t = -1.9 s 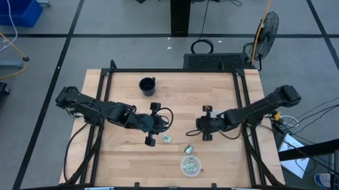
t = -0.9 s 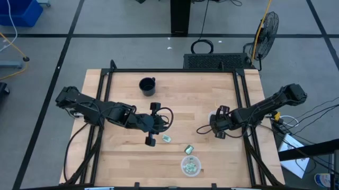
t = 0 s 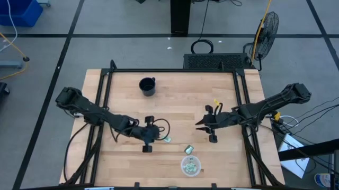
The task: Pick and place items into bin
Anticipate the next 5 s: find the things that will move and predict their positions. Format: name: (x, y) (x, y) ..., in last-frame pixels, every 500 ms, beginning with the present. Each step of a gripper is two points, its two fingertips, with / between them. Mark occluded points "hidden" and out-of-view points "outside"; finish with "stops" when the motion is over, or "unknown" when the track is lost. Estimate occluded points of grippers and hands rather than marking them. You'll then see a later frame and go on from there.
small mint green packet: (166, 139) (170, 141) (174, 144) (179, 149) (186, 156) (190, 160) stops
robot's left gripper: (160, 135)/(160, 137) (164, 137)/(163, 140) (165, 137)/(165, 138) (177, 153)/(177, 153) (189, 164)/(189, 164) (190, 158)/(189, 160) (182, 148)/(181, 150) (169, 131)/(169, 133) (167, 128)/(167, 130) (166, 128)/(165, 130) (165, 128)/(164, 130)
robot's right gripper: (196, 129)/(196, 125) (196, 128)/(196, 125) (196, 128)/(196, 125) (196, 128)/(196, 125) (196, 128)/(196, 125) (198, 129)/(198, 126) (197, 141)/(196, 136) (193, 148)/(191, 142) (191, 151)/(189, 146) (194, 146)/(193, 146) (210, 121)/(210, 121)

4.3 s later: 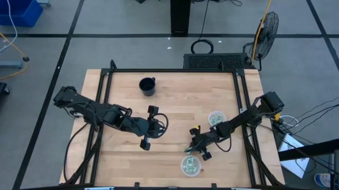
small mint green packet: (189, 150) hidden hidden hidden hidden hidden (217, 123) stops
robot's left gripper: (166, 127)/(165, 130) (165, 128)/(165, 130) (164, 128)/(164, 130) (165, 128)/(164, 130) (165, 128)/(164, 130) (163, 127)/(162, 129) (137, 108)/(137, 111) (128, 109)/(128, 111) (123, 108)/(123, 110) (123, 109)/(123, 111) (130, 113)/(130, 115)
robot's right gripper: (193, 149)/(192, 146) (200, 132)/(200, 130) (220, 119)/(220, 117) (220, 120)/(220, 118) (218, 122)/(219, 118) (218, 128)/(219, 123) (217, 126)/(216, 121) (220, 125)/(218, 119) (225, 129)/(222, 124) (230, 127)/(227, 122) (223, 131)/(221, 126)

